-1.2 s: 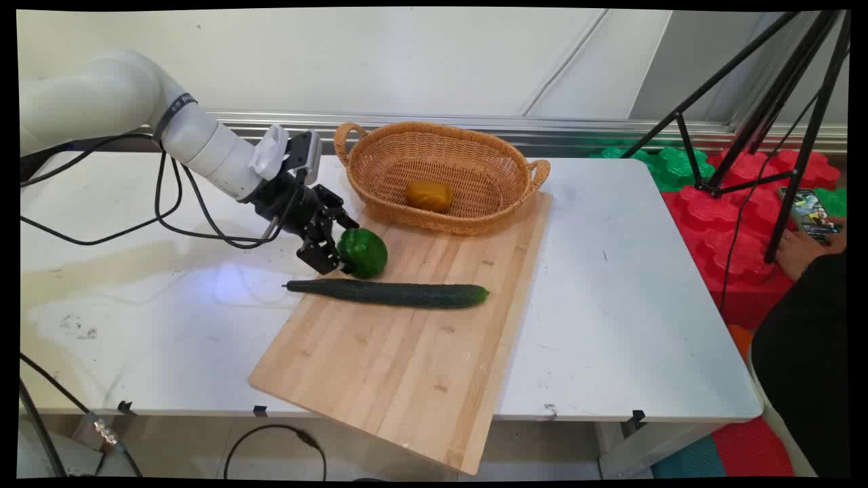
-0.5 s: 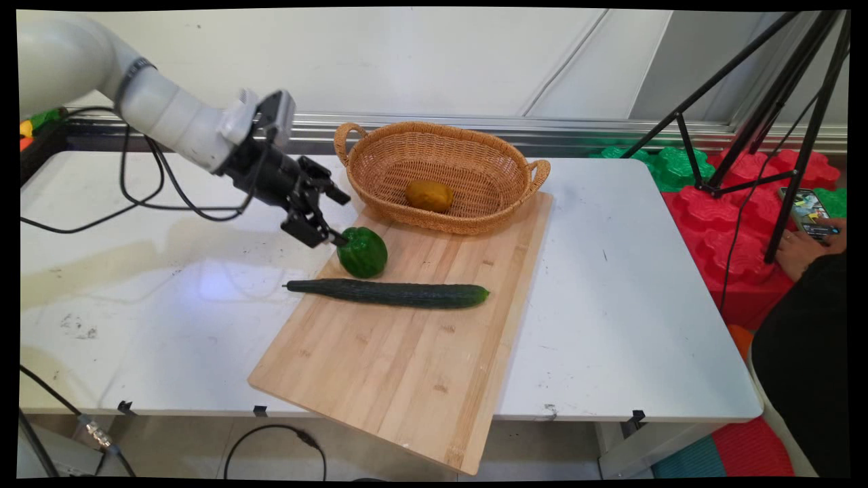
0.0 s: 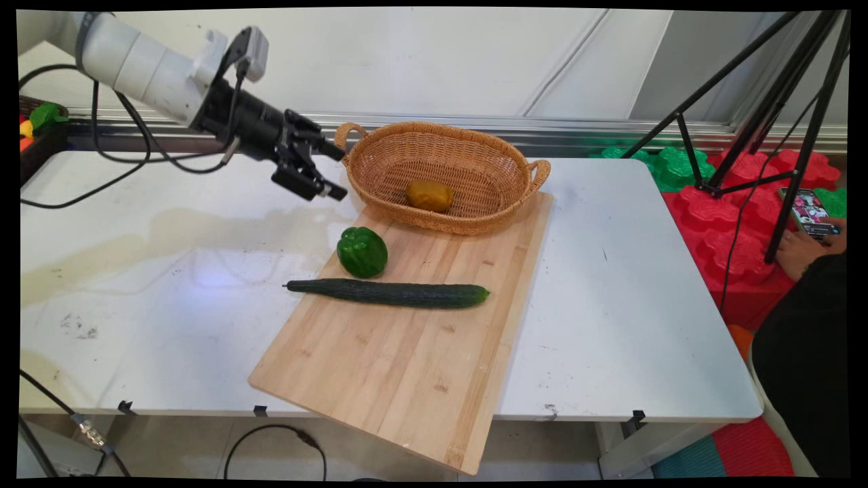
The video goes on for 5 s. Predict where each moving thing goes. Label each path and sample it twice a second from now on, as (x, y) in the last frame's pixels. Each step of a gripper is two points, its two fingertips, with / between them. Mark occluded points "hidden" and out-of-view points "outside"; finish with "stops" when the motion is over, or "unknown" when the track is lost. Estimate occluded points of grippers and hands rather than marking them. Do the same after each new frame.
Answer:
yellow-brown potato: (430, 197) (430, 197) (430, 197) (430, 197) (430, 197) (430, 197) (431, 195) (431, 192) (430, 182) (425, 170) (409, 161)
black robot gripper: (345, 195)/(345, 156) (364, 182)/(361, 144) (389, 182)/(385, 145) (412, 184)/(407, 149) (422, 195)/(420, 159) (428, 199)/(426, 166) (432, 201)/(430, 170) (434, 201)/(431, 174) (434, 192)/(430, 166) (428, 181)/(423, 154) (412, 171)/(406, 142)

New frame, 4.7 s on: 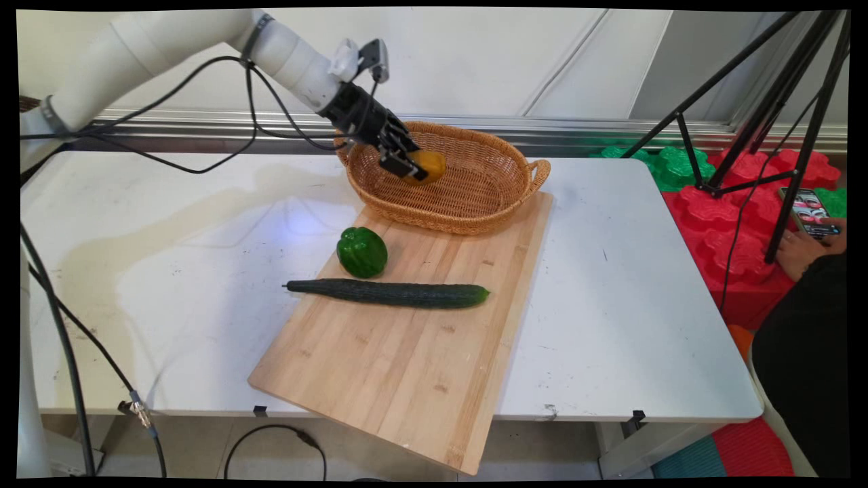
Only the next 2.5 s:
yellow-brown potato: (422, 165) (403, 159) (381, 182) (369, 217) (376, 272) (381, 316)
black robot gripper: (425, 176)/(419, 149) (405, 169)/(400, 139) (380, 193)/(381, 161) (364, 231)/(372, 196) (371, 288)/(381, 250) (377, 333)/(388, 293)

